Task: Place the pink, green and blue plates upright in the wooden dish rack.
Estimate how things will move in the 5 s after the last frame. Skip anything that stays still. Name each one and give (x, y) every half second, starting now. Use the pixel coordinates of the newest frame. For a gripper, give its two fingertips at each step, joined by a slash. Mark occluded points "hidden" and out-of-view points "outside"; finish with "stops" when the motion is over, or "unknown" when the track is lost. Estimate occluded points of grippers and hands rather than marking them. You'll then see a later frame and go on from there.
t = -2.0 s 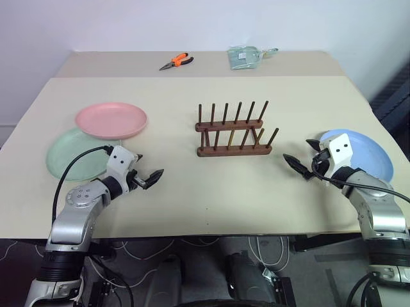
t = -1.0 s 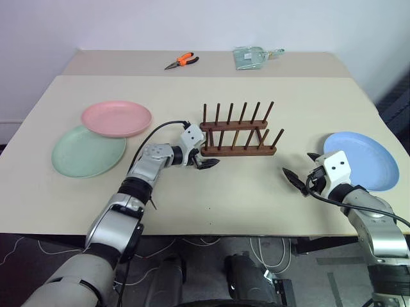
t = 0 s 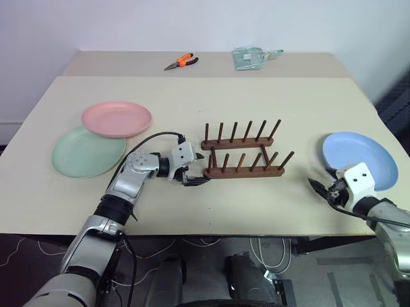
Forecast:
wooden dish rack: (245, 153) (242, 148) (243, 136) (241, 133) (244, 133) stops
pink plate: (117, 119) (115, 121) (118, 122) (114, 122) (117, 120) (156, 109) (219, 92) (256, 73) (289, 52) (295, 61) (282, 84)
left gripper: (205, 157)/(211, 179) (200, 177)/(202, 181) (208, 161)/(211, 165) (130, 108)/(154, 109) (94, 123)/(103, 116) (125, 113)/(129, 108) (182, 83)/(184, 80) (170, 56)/(182, 55) (127, 25)/(154, 26) (155, 104)/(176, 118) (189, 152)/(200, 171)
right gripper: (308, 178)/(325, 169) (291, 180)/(292, 177) (274, 162)/(277, 159) (254, 169)/(270, 153) (246, 171)/(264, 152) (237, 160)/(252, 138) (224, 142)/(232, 115) (237, 120)/(241, 108) (261, 96)/(264, 91) (277, 85)/(283, 82) (281, 92)/(283, 89)

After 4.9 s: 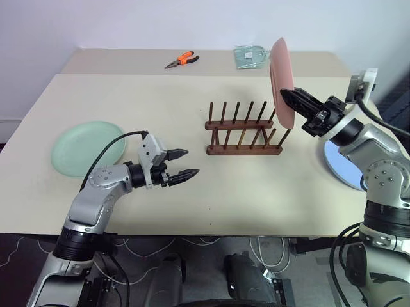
pink plate: (282, 83) (283, 89) (284, 107) (284, 111) (288, 112) (290, 112) (282, 110) stops
green plate: (88, 150) (88, 150) (88, 150) (88, 150) (92, 147) (118, 117) (173, 86) (188, 86) (226, 54) (246, 67) (255, 93)
left gripper: (189, 152)/(200, 170) (192, 155)/(202, 174) (190, 156)/(203, 177) (102, 121)/(130, 125) (69, 153)/(79, 145) (85, 125)/(89, 118) (135, 78)/(138, 75) (145, 66)/(166, 63) (86, 59)/(121, 63) (139, 105)/(165, 119) (190, 140)/(206, 161)
right gripper: (280, 91)/(282, 89) (286, 94)/(288, 91) (292, 93)/(297, 91) (287, 89)/(312, 63) (221, 151)/(236, 118) (205, 161)/(215, 127) (201, 140)/(209, 106) (198, 125)/(198, 113) (221, 94)/(233, 93) (236, 97)/(244, 96) (245, 106)/(253, 102)

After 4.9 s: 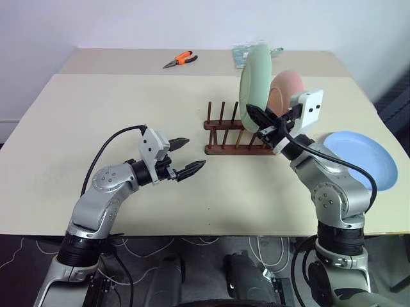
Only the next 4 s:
green plate: (255, 88) (253, 110) (253, 110) (251, 110) (251, 109) (253, 109) (254, 109) (252, 109) (257, 110)
blue plate: (361, 162) (361, 162) (361, 162) (368, 158) hidden hidden (221, 75) (224, 110) (225, 109)
left gripper: (190, 140)/(206, 161) (190, 140)/(206, 161) (196, 142)/(212, 164) (200, 143)/(214, 165) (188, 135)/(204, 156) (175, 134)/(192, 154) (169, 139)/(186, 159) (170, 139)/(187, 159) (163, 139)/(181, 158)
right gripper: (246, 106)/(249, 104) (243, 106)/(269, 91) (299, 139)/(322, 130) (338, 157)/(349, 150) (359, 64)/(369, 61) (302, 26)/(311, 25) (218, 65)/(221, 63) (217, 81)/(221, 79) (304, 42)/(329, 31)

